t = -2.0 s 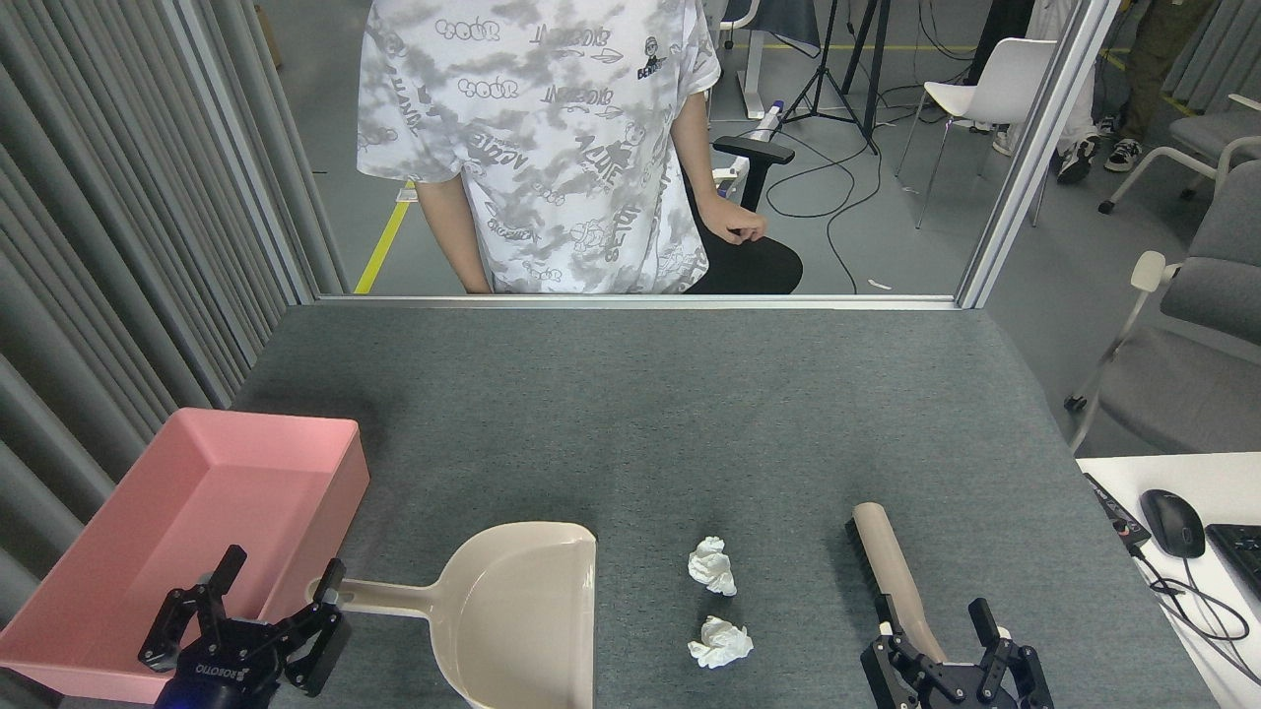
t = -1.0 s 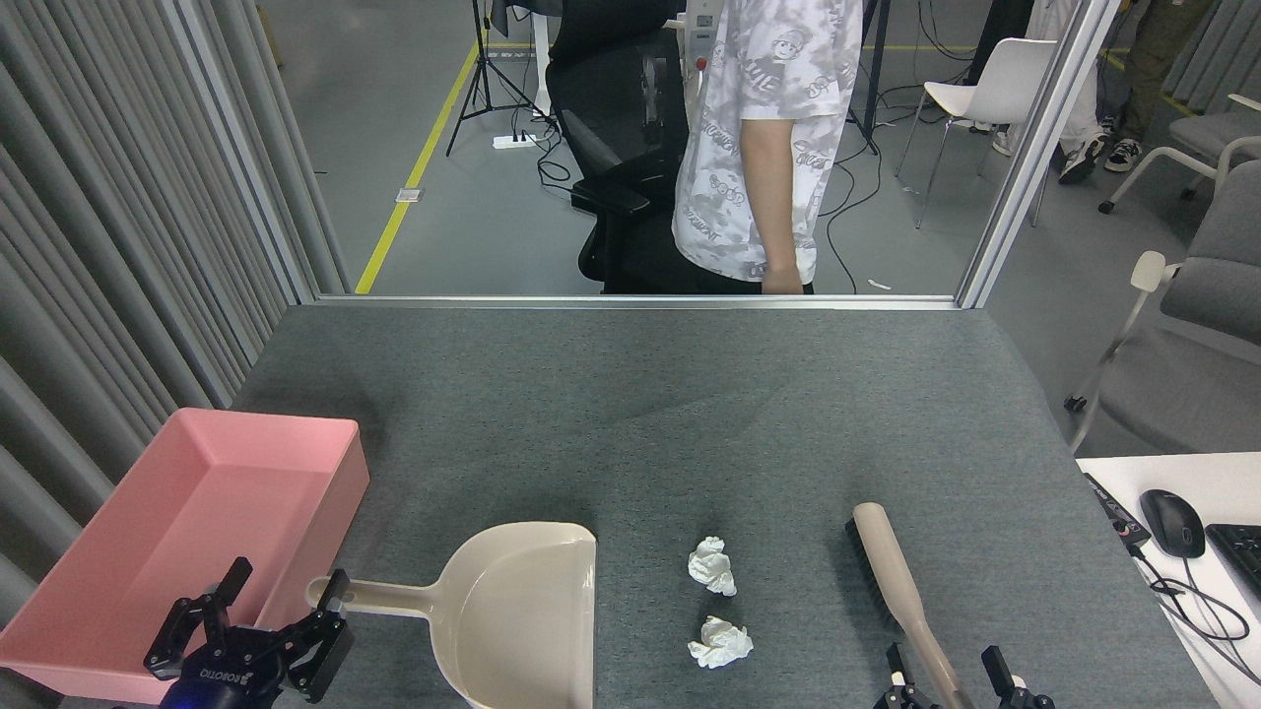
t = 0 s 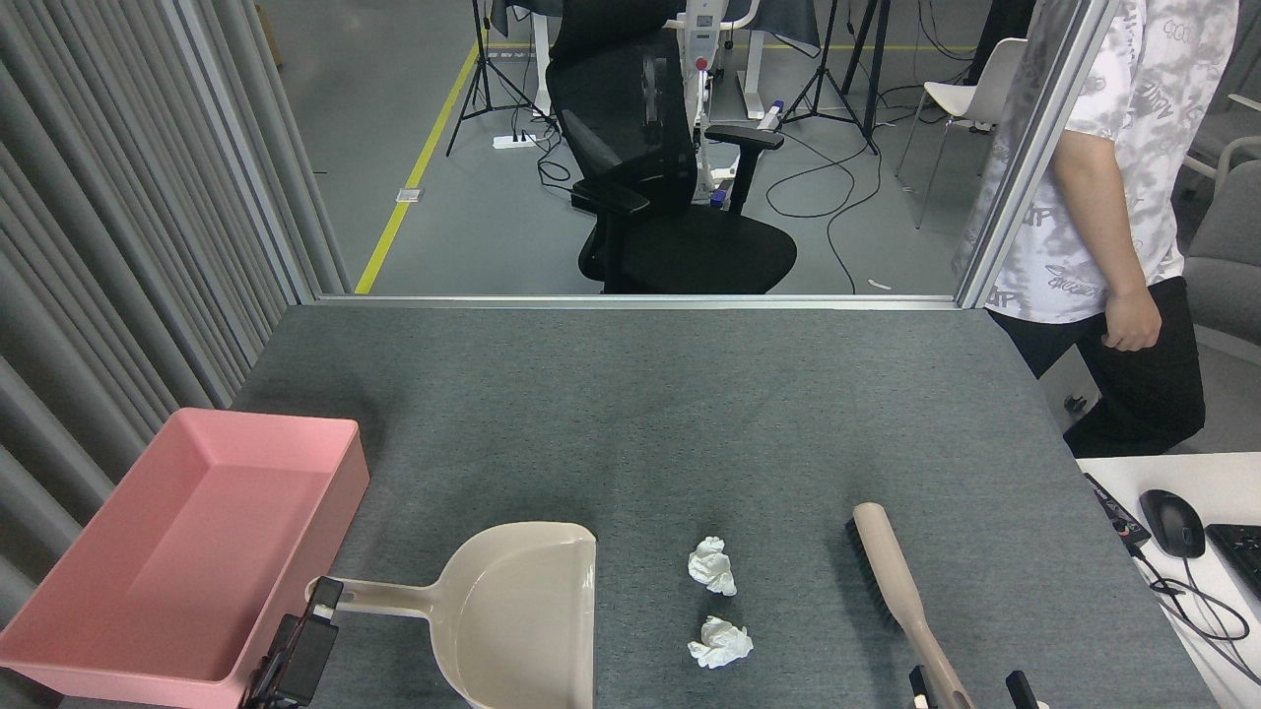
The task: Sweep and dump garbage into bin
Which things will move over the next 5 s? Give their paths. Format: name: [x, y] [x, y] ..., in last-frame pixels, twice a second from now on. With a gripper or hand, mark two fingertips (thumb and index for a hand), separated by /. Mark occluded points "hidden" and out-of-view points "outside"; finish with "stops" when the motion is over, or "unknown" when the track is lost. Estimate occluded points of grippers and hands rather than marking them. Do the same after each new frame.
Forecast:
beige dustpan: [496, 614] [496, 614] [497, 613] [498, 611] [499, 610] [503, 604] [507, 602] [508, 598] [507, 578] [529, 580] [542, 599]
hand on the left: outside [1076, 356]/[1065, 365] [1156, 312]/[1146, 317] [1201, 206]/[1189, 206] [1220, 185]/[1209, 191] [1226, 171]/[1214, 179] [1229, 171]/[1217, 179] [1240, 185]/[1230, 192] [1246, 203]/[1235, 208] [1244, 216]/[1233, 220] [1241, 221]/[1231, 228]
robot's left gripper: [303, 622]/[335, 585] [347, 647]/[375, 605] [358, 613]/[382, 572] [357, 601]/[381, 559] [359, 598]/[383, 555] [373, 562]/[380, 549] [382, 559]/[385, 554] [388, 551]/[391, 546] [372, 516]/[374, 511] [411, 523]/[412, 518] [422, 541]/[424, 536]
robot's right gripper: [1012, 673]/[921, 669] [1014, 673]/[922, 669] [1021, 676]/[929, 671] [1027, 683]/[934, 677] [1040, 687]/[946, 679] [1047, 689]/[952, 680] [1048, 688]/[953, 680] [1049, 694]/[953, 685] stops

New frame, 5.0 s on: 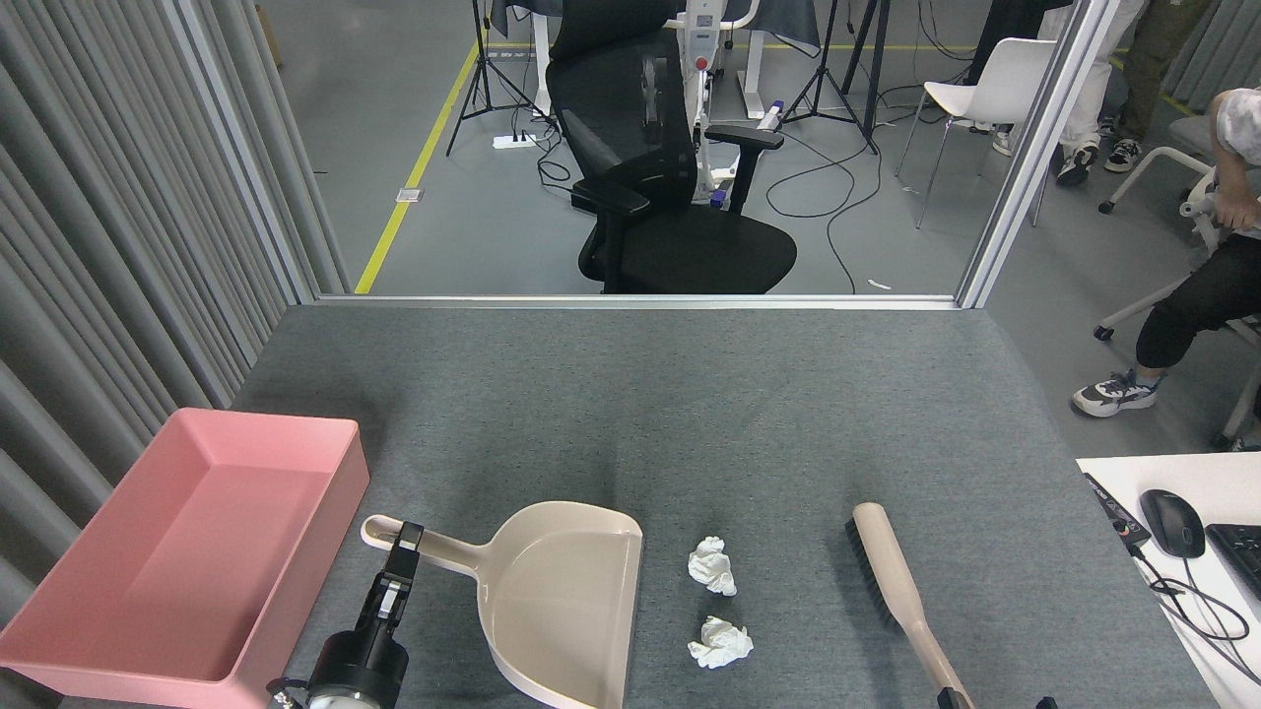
beige hand brush: [904, 605] [904, 605] [904, 605] [904, 604] [897, 599] [870, 612] [815, 634] [724, 637] [642, 607] [642, 566] [853, 576]
crumpled white paper ball: [711, 565] [711, 565] [711, 565] [711, 565] [711, 565] [711, 565] [711, 565] [658, 565] [562, 566] [564, 573] [569, 577]
crumpled white paper ball: [721, 642] [721, 642] [721, 642] [721, 642] [721, 642] [721, 642] [720, 642] [683, 643] [605, 647] [574, 654] [579, 656]
robot's right gripper: [1046, 699]/[951, 690] [1045, 700]/[951, 690] [1036, 689]/[943, 679] [1008, 679]/[919, 670] [945, 645]/[921, 644] [915, 662]/[915, 662] outside outside [636, 668]/[636, 668] [665, 619]/[665, 619] [879, 622]/[879, 622]

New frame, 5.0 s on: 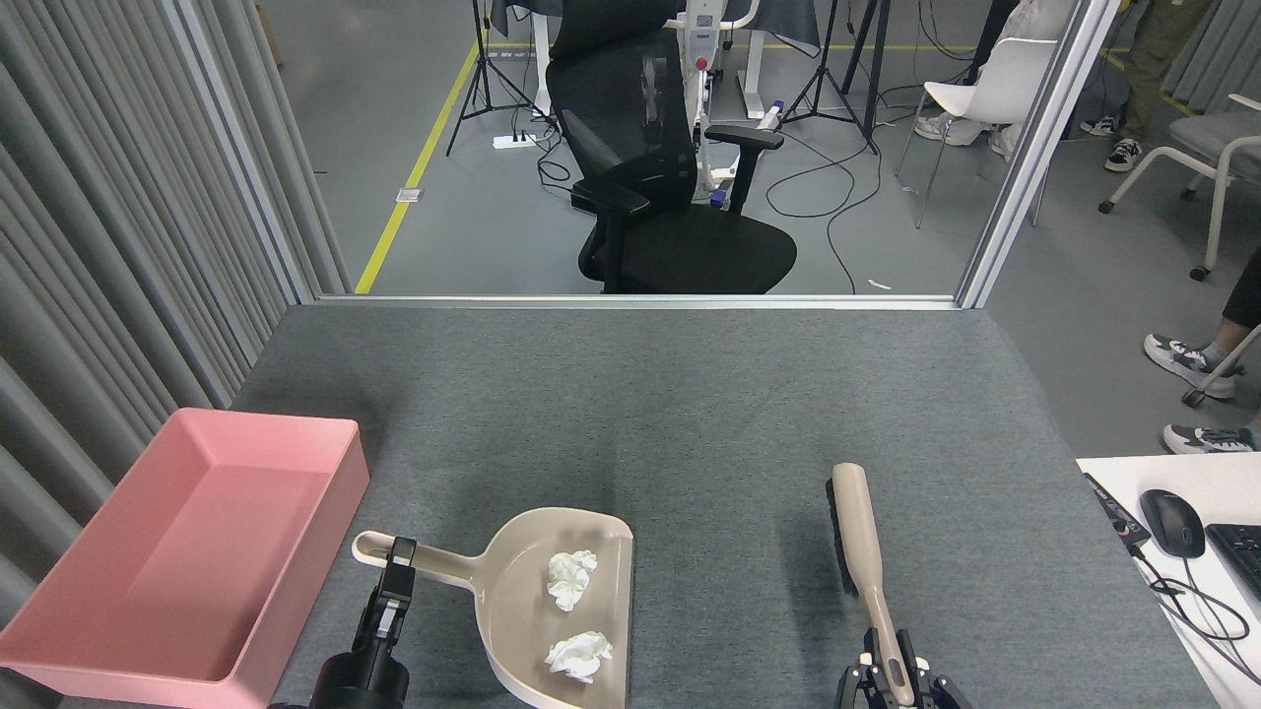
beige dustpan: [534, 605] [534, 595] [530, 581] [501, 550] [400, 492] [197, 435] [123, 460] [84, 415] [372, 481] [543, 587] [546, 600]
beige hand brush: [865, 577] [873, 601] stops
crumpled white paper ball: [569, 577] [571, 567] [568, 552] [540, 519] [446, 462] [250, 409] [180, 436] [274, 541] stops
crumpled white paper ball: [579, 656] [577, 646] [573, 632] [546, 603] [452, 551] [258, 488] [195, 530] [252, 602] stops
robot's left gripper: [411, 557]/[414, 550] [409, 550]/[411, 544] [400, 539]/[401, 532] [368, 519]/[368, 511] [259, 471]/[257, 462] [17, 422]/[13, 411] outside outside [214, 428]/[211, 417] [424, 537]/[428, 526] [393, 564]/[418, 516]
robot's right gripper: [883, 625]/[883, 625] [943, 673]/[853, 664] [1093, 650]/[994, 627] [1137, 662]/[1036, 636] [1130, 668]/[1031, 641] [1121, 672]/[1023, 645] [1122, 678]/[1024, 650] [1125, 678]/[1027, 650] [1125, 678]/[1027, 650] [1123, 678]/[1025, 651] [1113, 673]/[1017, 645]

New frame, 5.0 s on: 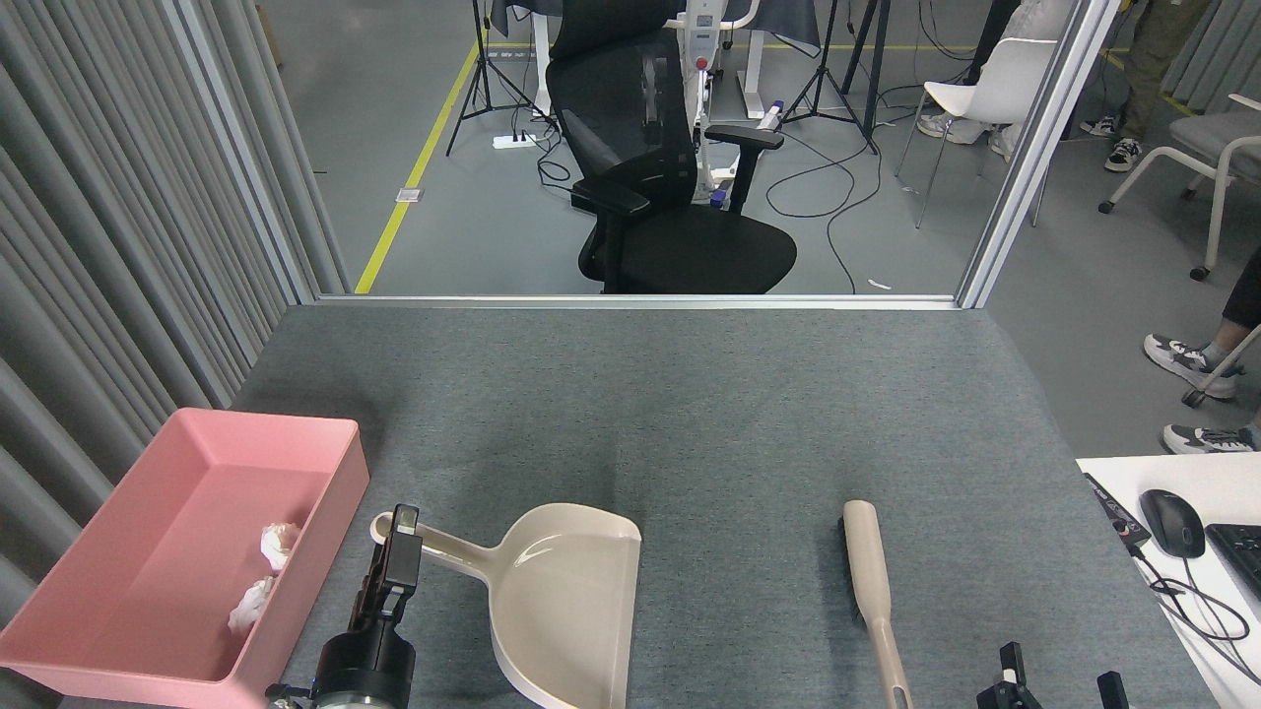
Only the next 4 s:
hand on the right: outside outside outside outside outside outside outside [1081, 268]/[1085, 283] [801, 238]/[807, 250]
hand on the left: outside outside outside outside outside outside [1098, 185]/[1080, 197] [973, 191]/[952, 199] outside
robot's left gripper: [393, 563]/[418, 515] [385, 555]/[432, 526] [341, 533]/[416, 527] [314, 510]/[407, 531] [317, 542]/[408, 569] [320, 591]/[406, 614] [291, 573]/[381, 581] stops
robot's right gripper: [1113, 672]/[1017, 645] [1113, 672]/[1017, 644] [1114, 669]/[1018, 642] [1106, 668]/[1010, 646] [1104, 659]/[1008, 640] [1082, 638]/[989, 628] [1066, 642]/[975, 632] [1008, 643]/[920, 633] [991, 637]/[904, 630]

